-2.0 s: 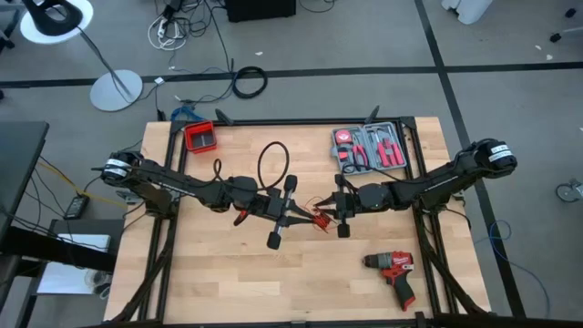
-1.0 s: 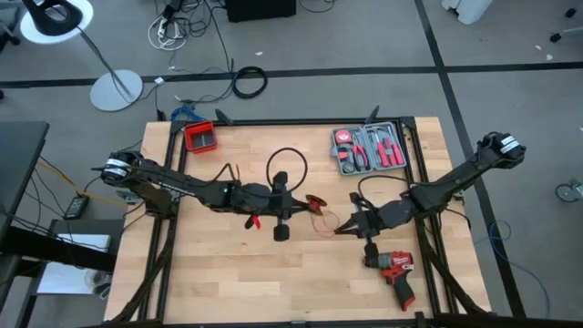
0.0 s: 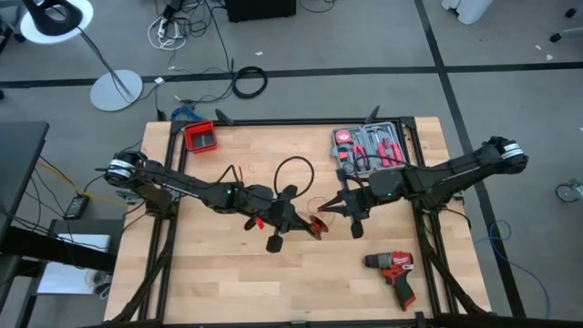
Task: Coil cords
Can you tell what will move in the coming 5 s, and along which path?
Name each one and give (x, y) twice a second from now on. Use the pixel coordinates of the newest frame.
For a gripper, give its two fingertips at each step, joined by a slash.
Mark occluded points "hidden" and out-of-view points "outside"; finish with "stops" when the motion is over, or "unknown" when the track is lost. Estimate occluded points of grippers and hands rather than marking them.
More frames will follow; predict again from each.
spool of red wire: (317, 228) (320, 229) (322, 229) (322, 227) (322, 226) (322, 224) (322, 221) (322, 220) (322, 216) (317, 210) (311, 208)
robot's left gripper: (309, 228)/(309, 229) (311, 232)/(311, 233) (316, 229)/(316, 230) (316, 225)/(316, 226) (316, 224)/(316, 225) (316, 223)/(316, 224) (317, 220)/(317, 221) (317, 220)/(317, 220) (317, 217)/(317, 218) (311, 210)/(311, 210) (303, 213)/(303, 213)
robot's right gripper: (319, 209)/(319, 209) (306, 216)/(306, 216) (312, 223)/(312, 223) (314, 228)/(314, 228) (316, 228)/(315, 225) (316, 225)/(315, 221) (311, 229)/(310, 224) (307, 228)/(307, 227) (311, 231)/(311, 231) (329, 238)/(329, 238) (337, 227)/(337, 227)

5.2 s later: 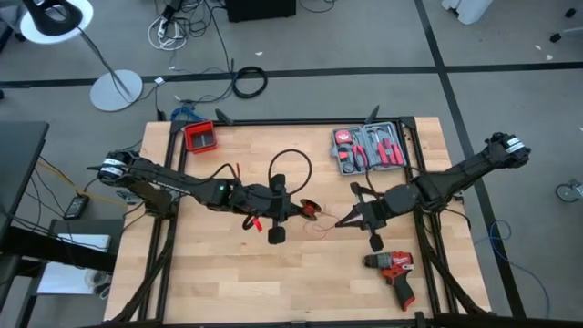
spool of red wire: (310, 210) (310, 222) (315, 230) (319, 234) (322, 234) (322, 228) (322, 222) (323, 218) (323, 210) (316, 212) (313, 214)
robot's left gripper: (303, 212)/(303, 212) (302, 223)/(302, 224) (308, 230)/(308, 231) (311, 237)/(311, 237) (315, 234)/(315, 235) (315, 221)/(314, 222) (316, 219)/(316, 220) (317, 216)/(317, 217) (317, 210)/(317, 211) (307, 213)/(307, 214) (306, 217)/(306, 217)
robot's right gripper: (336, 226)/(336, 226) (337, 210)/(337, 210) (315, 214)/(315, 214) (309, 221)/(309, 221) (312, 226)/(312, 226) (313, 224)/(312, 220) (317, 218)/(317, 214) (318, 220)/(317, 216) (321, 226)/(321, 226) (336, 231)/(336, 231) (338, 223)/(338, 223)

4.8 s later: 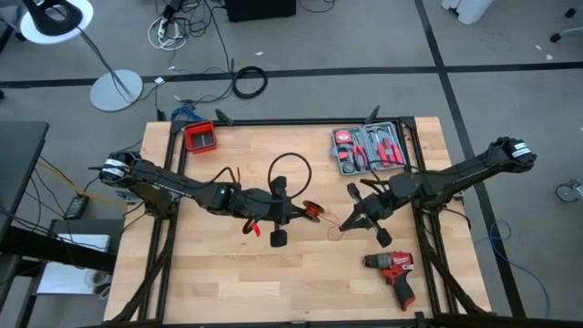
spool of red wire: (312, 210) (313, 219) (316, 230) (319, 233) (320, 230) (321, 229) (319, 224) (317, 219) (312, 219) stops
robot's left gripper: (306, 213)/(306, 213) (306, 221)/(306, 222) (308, 230)/(308, 231) (313, 233)/(312, 234) (314, 227)/(314, 228) (314, 228)/(314, 229) (315, 227)/(314, 228) (310, 218)/(310, 219) (305, 221)/(305, 222) stops
robot's right gripper: (340, 230)/(340, 230) (327, 209)/(327, 209) (309, 203)/(309, 203) (305, 219)/(305, 219) (311, 229)/(310, 226) (317, 229)/(317, 228) (320, 229)/(320, 228) (327, 241)/(327, 240) (329, 225)/(329, 225) (318, 205)/(318, 204) (317, 208)/(314, 202)

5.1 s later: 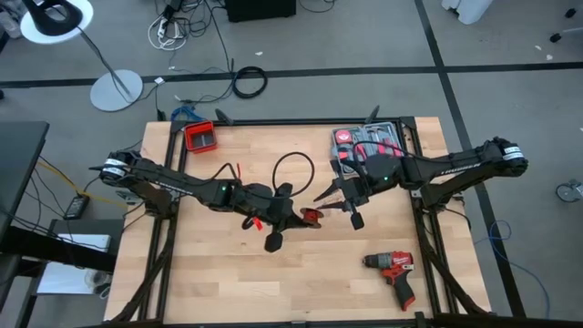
spool of red wire: (312, 217) (318, 226) (319, 227) (322, 224) (325, 218) (329, 225) (330, 231) (331, 231) (332, 229) (333, 226) (333, 223)
robot's left gripper: (306, 226)/(306, 226) (312, 233)/(312, 234) (315, 235)/(315, 235) (317, 227)/(316, 228) (318, 222)/(318, 223) (325, 229)/(325, 230) (328, 232)/(327, 233) (325, 235)/(325, 236) (329, 230)/(329, 231) (331, 227)/(331, 228) (332, 226)/(331, 227)
robot's right gripper: (316, 207)/(314, 201) (312, 198)/(310, 192) (309, 207)/(308, 201) (312, 207)/(311, 201) (316, 201)/(315, 197) (309, 198)/(307, 195) (316, 205)/(315, 202) (331, 203)/(330, 198) (327, 216)/(326, 213) (320, 227)/(318, 221) (315, 234)/(313, 227)

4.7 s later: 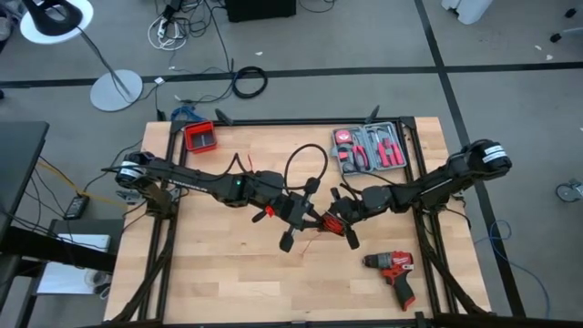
spool of red wire: (333, 225) (333, 221) (333, 218) (331, 213) (318, 206) (307, 212) (301, 213) (310, 224) (316, 235) (323, 234) (330, 226)
robot's left gripper: (331, 227)/(331, 228) (331, 226)/(331, 227) (332, 223)/(332, 224) (328, 214)/(328, 215) (311, 211)/(311, 212) (300, 218)/(300, 219) (293, 219)/(293, 219) (303, 232)/(303, 232) (307, 240)/(307, 241) (313, 239)/(313, 240) (326, 227)/(326, 227)
robot's right gripper: (318, 230)/(316, 223) (315, 235)/(313, 228) (316, 233)/(316, 232) (342, 244)/(342, 244) (350, 234)/(350, 234) (347, 220)/(347, 220) (344, 205)/(344, 205) (332, 202)/(332, 202) (321, 214)/(321, 214) (319, 219)/(319, 219) (326, 231)/(326, 231)

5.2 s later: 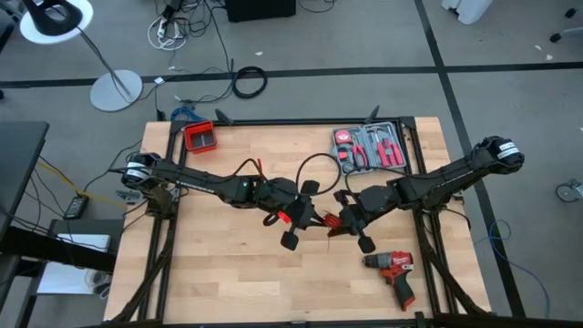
spool of red wire: (332, 221) (332, 221) (326, 219) (318, 218) (315, 217) (316, 217) (317, 215) (319, 213) stops
robot's left gripper: (327, 225)/(326, 225) (326, 225)/(326, 226) (324, 224)/(324, 225) (310, 224)/(310, 224) (307, 222)/(307, 223) (310, 222)/(310, 223) (315, 217)/(314, 217) (312, 207)/(312, 214) (304, 200)/(304, 210) (307, 197)/(307, 206) (311, 188)/(311, 198)
robot's right gripper: (329, 236)/(329, 236) (331, 233)/(331, 233) (331, 233)/(331, 233) (332, 229)/(331, 226) (330, 220)/(330, 215) (325, 215)/(325, 211) (323, 210)/(323, 210) (323, 208)/(323, 208) (329, 205)/(329, 205) (329, 210)/(329, 209) (329, 211)/(329, 211)

